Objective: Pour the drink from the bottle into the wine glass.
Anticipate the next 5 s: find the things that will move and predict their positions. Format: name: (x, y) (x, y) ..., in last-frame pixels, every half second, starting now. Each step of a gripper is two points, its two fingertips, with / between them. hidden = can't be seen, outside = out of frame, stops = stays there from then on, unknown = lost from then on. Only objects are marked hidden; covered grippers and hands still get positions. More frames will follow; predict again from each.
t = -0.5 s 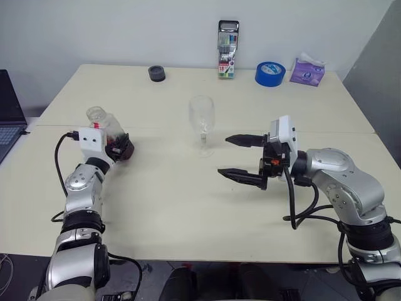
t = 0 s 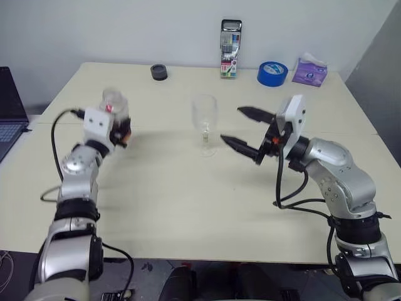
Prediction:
clear plastic drink bottle: (117, 118) (132, 104) (148, 90) (158, 82) (161, 80) (161, 76) (160, 73) (160, 70) (154, 60) (148, 50) (112, 109)
left gripper: (103, 119)/(129, 119) (123, 107)/(140, 98) (143, 96)/(152, 78) (155, 90)/(159, 65) (157, 90)/(162, 65) (155, 86)/(163, 62) (154, 82)/(163, 59) (152, 79)/(163, 57) (144, 65)/(161, 56) (135, 50)/(159, 56) (100, 112)/(127, 108)
right gripper: (220, 135)/(237, 108) (217, 130)/(234, 104) (213, 124)/(232, 99) (211, 122)/(231, 98) (214, 129)/(234, 107) (213, 128)/(234, 105) (213, 127)/(235, 104) (213, 127)/(235, 103) (210, 130)/(231, 105) (208, 134)/(227, 108) (214, 179)/(224, 147)

